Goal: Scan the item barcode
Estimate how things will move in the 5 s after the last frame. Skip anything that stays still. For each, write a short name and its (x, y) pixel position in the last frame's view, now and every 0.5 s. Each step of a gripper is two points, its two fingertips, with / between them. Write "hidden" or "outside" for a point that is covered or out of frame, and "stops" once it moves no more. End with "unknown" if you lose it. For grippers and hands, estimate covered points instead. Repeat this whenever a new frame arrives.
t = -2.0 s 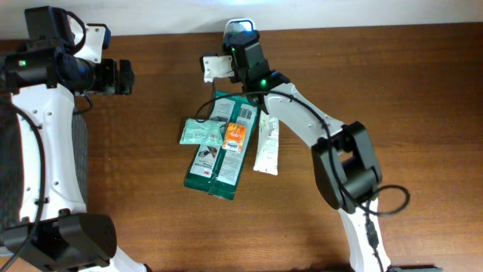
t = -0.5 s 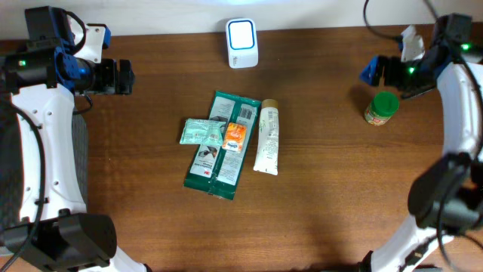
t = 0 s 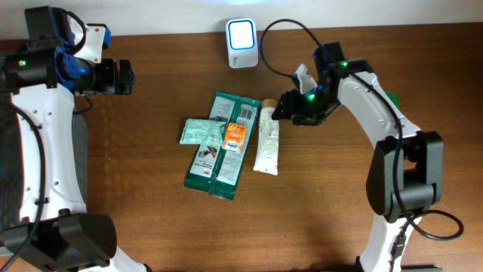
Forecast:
white tube with gold cap: (267, 137) (267, 137) (289, 140) (287, 139) (287, 139) (284, 135) (277, 105) (268, 64) (262, 47) (258, 43) (281, 49)
robot's right gripper: (274, 118)/(291, 121) (269, 132)/(271, 132) (277, 135)/(292, 129) (282, 113)/(307, 112) (279, 151)/(298, 151) (286, 153)/(286, 153) (275, 124)/(275, 124) (275, 112)/(275, 112) (268, 58)/(268, 58) (270, 54)/(270, 53) (273, 58)/(273, 57)

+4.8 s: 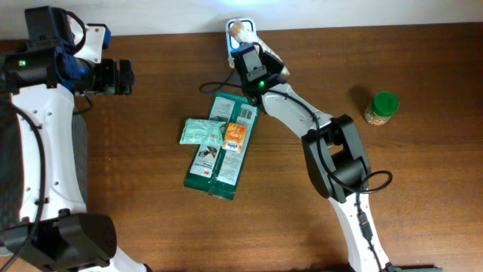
green-lidded jar: (381, 108) (381, 108) hidden (393, 112) stops
white tube with gold cap: (260, 49) (305, 49) (346, 118) (346, 123) (343, 125) stops
small orange packet: (235, 137) (235, 137) (235, 137) (235, 137) (235, 137) (235, 137) (234, 138) (249, 144) (277, 150) stops
robot's right gripper: (272, 61)/(273, 61) (305, 74)/(305, 74) (346, 135)/(346, 135) (345, 139)/(362, 143) (308, 111)/(321, 114) (242, 131)/(247, 133) (238, 136)/(243, 137) (239, 144)/(239, 144) (280, 144)/(293, 141) (284, 147)/(296, 151) (284, 157)/(295, 159)

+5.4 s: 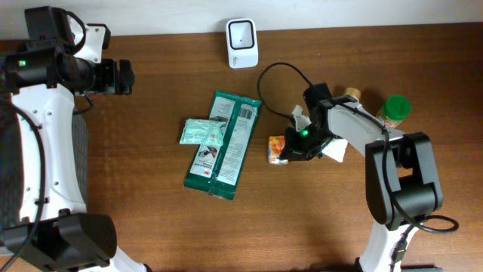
white tube with gold cap: (340, 125) (340, 125) (340, 125) (340, 125) (340, 125) (340, 125) (340, 125) (340, 125) (348, 125) (352, 125) (352, 125)
small orange packet: (278, 150) (269, 129) (260, 108) (264, 78) hidden hidden hidden (300, 102) (333, 118) (338, 122) (337, 122)
robot's right gripper: (281, 158)/(281, 158) (256, 127)/(256, 127) (266, 121)/(266, 121) (273, 101)/(273, 101) (257, 38)/(257, 38) (253, 32)/(253, 32) (252, 41)/(252, 41) (297, 91)/(297, 91) (338, 128)/(339, 128) (343, 122)/(362, 123) (255, 92)/(274, 92)

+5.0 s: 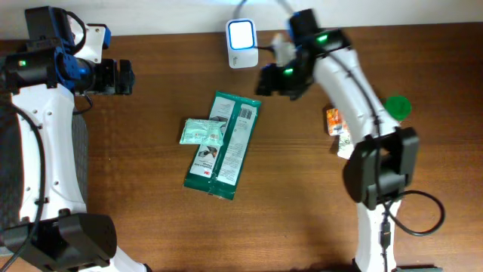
mint green wipes pack: (202, 132) (202, 132) (212, 135) (239, 137) (274, 133) (277, 124) (279, 124) (281, 123) (277, 99) (271, 70) (265, 40)
robot's right gripper: (255, 92)/(274, 92) (213, 120)/(229, 121) (212, 131)/(213, 131) (259, 126)/(259, 126) (270, 133)/(274, 109) (252, 128)/(259, 129) (273, 132)/(284, 133) (290, 124)/(306, 131) (287, 126)/(292, 128) (278, 103)/(278, 103) (274, 60)/(274, 60)

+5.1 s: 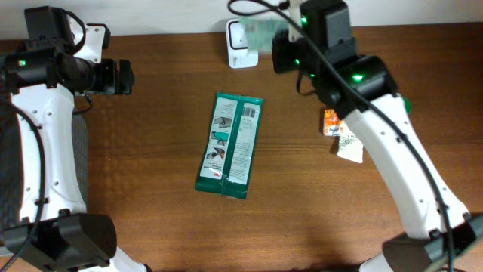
mint green wipes pack: (264, 34) (255, 25) (252, 22) (259, 50) (309, 109) (339, 123) stops
robot's left gripper: (92, 76)/(133, 77) (92, 76)/(133, 77) (92, 76)/(133, 77) (92, 76)/(133, 77) (92, 76)/(133, 77) (92, 76)/(133, 77) (92, 76)/(133, 77) (96, 70)/(136, 72) (142, 71)/(151, 71) (202, 116)/(202, 116) (216, 131)/(216, 131)
robot's right gripper: (280, 35)/(280, 35) (254, 10)/(254, 10) (252, 18)/(252, 18) (252, 21)/(252, 21) (320, 108)/(321, 108) (354, 122)/(384, 132) (295, 100)/(318, 106) (266, 115)/(275, 117) (270, 116)/(272, 116) (269, 121)/(269, 121) (261, 135)/(261, 136)

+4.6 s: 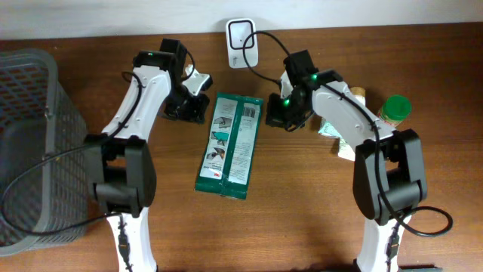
large green 3M package: (229, 145) (229, 145) (229, 145) (235, 138) (234, 147) (229, 147) (235, 142) (239, 133) (242, 123) (247, 92) (263, 53)
robot's left gripper: (204, 121)/(204, 121) (215, 133)/(215, 133) (216, 133)/(216, 133) (216, 133)/(216, 133) (220, 134)/(220, 134) (221, 134)/(221, 134) (221, 134)/(221, 134) (174, 89)/(181, 90) (110, 77)/(148, 73) stops
robot's right gripper: (267, 124)/(267, 124) (261, 135)/(261, 136) (252, 149)/(260, 153) (234, 131)/(243, 135) (244, 150)/(253, 156) (229, 153)/(240, 158) (243, 141)/(243, 141) (239, 144)/(239, 144) (252, 129)/(252, 129) (253, 106)/(253, 106) (262, 66)/(263, 65)

